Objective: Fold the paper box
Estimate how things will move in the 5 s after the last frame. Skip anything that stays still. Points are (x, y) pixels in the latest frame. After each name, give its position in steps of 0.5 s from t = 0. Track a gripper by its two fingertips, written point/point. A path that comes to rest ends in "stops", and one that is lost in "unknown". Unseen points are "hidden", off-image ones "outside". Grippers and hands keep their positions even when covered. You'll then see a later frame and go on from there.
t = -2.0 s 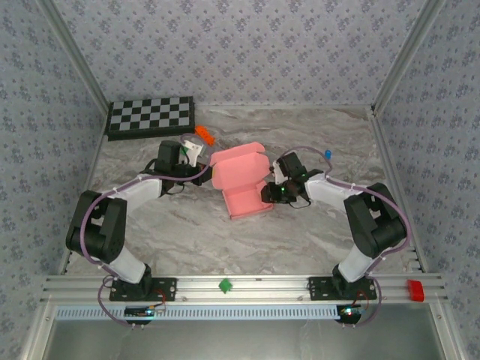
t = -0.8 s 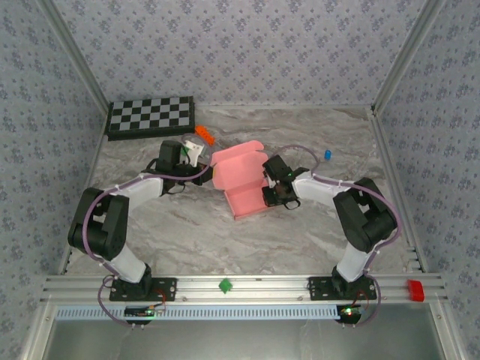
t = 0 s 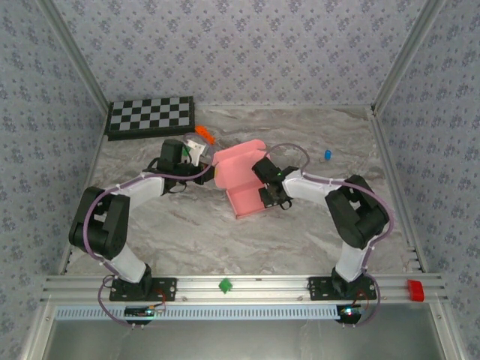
robot's right gripper: (274, 199)/(275, 198) (275, 198)/(276, 198) (274, 199)/(276, 198) (271, 196)/(279, 195) (269, 193)/(280, 191) (273, 192)/(279, 191) (274, 192)/(278, 192) (274, 193)/(277, 192) (273, 192)/(278, 191) (271, 189)/(277, 189) (271, 188)/(275, 188)

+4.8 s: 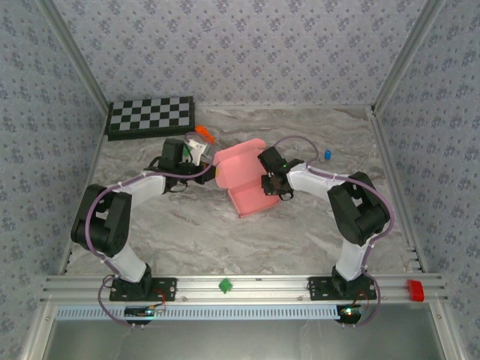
robot's left gripper: (217, 171)/(217, 171) (217, 170)/(217, 170) (217, 170)/(217, 170) (217, 170)/(217, 170) (218, 171)/(218, 171) (218, 171)/(218, 171) (216, 169)/(221, 171) (211, 158)/(220, 163) (174, 153)/(186, 153) (154, 163)/(169, 161) (153, 166)/(168, 164)
robot's right gripper: (271, 188)/(276, 188) (272, 188)/(276, 188) (273, 188)/(276, 188) (273, 189)/(276, 188) (273, 191)/(279, 190) (270, 191)/(282, 190) (271, 192)/(283, 192) (275, 185)/(288, 185) (297, 176)/(310, 178) (321, 159)/(330, 162) (332, 156)/(336, 158)

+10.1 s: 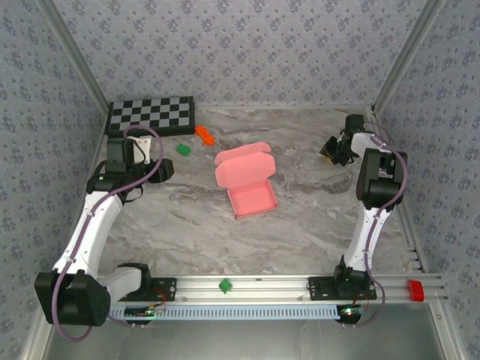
small blue USB drive: (323, 154) (324, 155) (325, 157) (321, 169) hidden (271, 198) (253, 201) (246, 200) stops
robot's left gripper: (155, 168)/(170, 166) (155, 168)/(170, 166) (155, 168)/(170, 166) (155, 169)/(170, 167) (156, 169)/(170, 168) (157, 168)/(171, 167) (157, 168)/(172, 167) (157, 168)/(172, 167) (160, 170)/(174, 168) (191, 180)/(204, 179) (206, 172)/(219, 171)
robot's right gripper: (324, 155)/(327, 158) (325, 156)/(326, 158) (326, 158)/(326, 158) (329, 165)/(330, 165) (307, 181)/(307, 181) (268, 198)/(269, 198) (247, 196)/(247, 196) (252, 197)/(253, 197) (256, 191)/(266, 191) (271, 174)/(281, 174) (273, 155)/(284, 153)

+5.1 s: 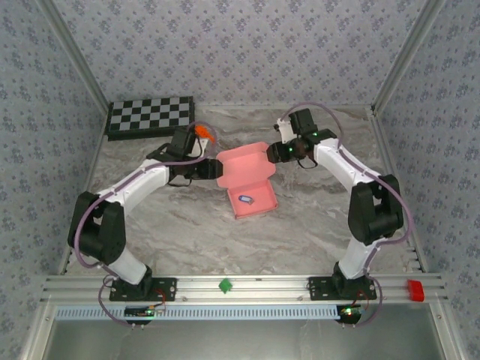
pink paper box: (247, 179) (247, 179) (247, 179) (247, 179) (248, 178) (248, 174) (249, 169) (247, 163) (245, 157) (242, 155) (240, 154)
small blue USB drive: (246, 200) (246, 200) (246, 200) (246, 200) (246, 198) (245, 192) (245, 187) (239, 179) (237, 172) (235, 171) (233, 170)
robot's left gripper: (208, 172)/(220, 171) (214, 170)/(225, 168) (217, 169)/(226, 168) (217, 169)/(225, 168) (219, 170)/(224, 169) (223, 167)/(226, 166) (225, 156)/(227, 156) (224, 145)/(226, 145) (223, 140)/(225, 140) (220, 145)/(222, 144) (219, 144)/(221, 144)
robot's right gripper: (271, 156)/(281, 154) (268, 157)/(279, 155) (266, 157)/(275, 155) (267, 159)/(274, 158) (269, 160)/(273, 159) (270, 161)/(273, 161) (269, 157)/(272, 156) (269, 151)/(271, 151) (267, 145)/(269, 145) (263, 142)/(264, 142) (261, 141)/(262, 141)

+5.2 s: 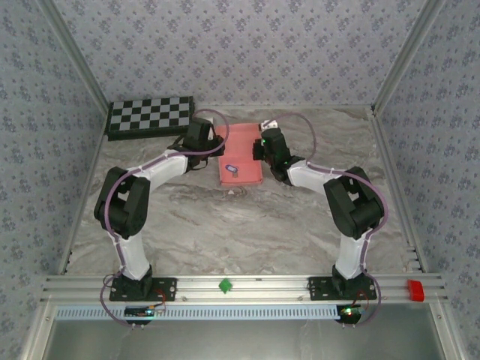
pink paper box: (239, 154) (236, 155) (235, 155) (235, 155) (235, 155) (235, 154) (234, 153) (234, 156) (234, 159) (233, 163) (233, 166)
robot's left gripper: (218, 144)/(221, 143) (210, 142)/(215, 141) (210, 142)/(215, 141) (209, 143)/(215, 142) (207, 144)/(215, 143) (209, 143)/(211, 143) (212, 143)/(212, 143) (212, 146)/(212, 146) (212, 149)/(212, 149) (212, 153)/(213, 153) (210, 157)/(212, 157)
robot's right gripper: (260, 141)/(261, 141) (258, 142)/(258, 142) (258, 142)/(258, 142) (258, 142)/(258, 142) (257, 142)/(258, 142) (257, 142)/(258, 142) (255, 142)/(256, 142) (255, 144)/(256, 144) (254, 147)/(255, 147) (254, 152)/(255, 151) (253, 156)/(255, 156)

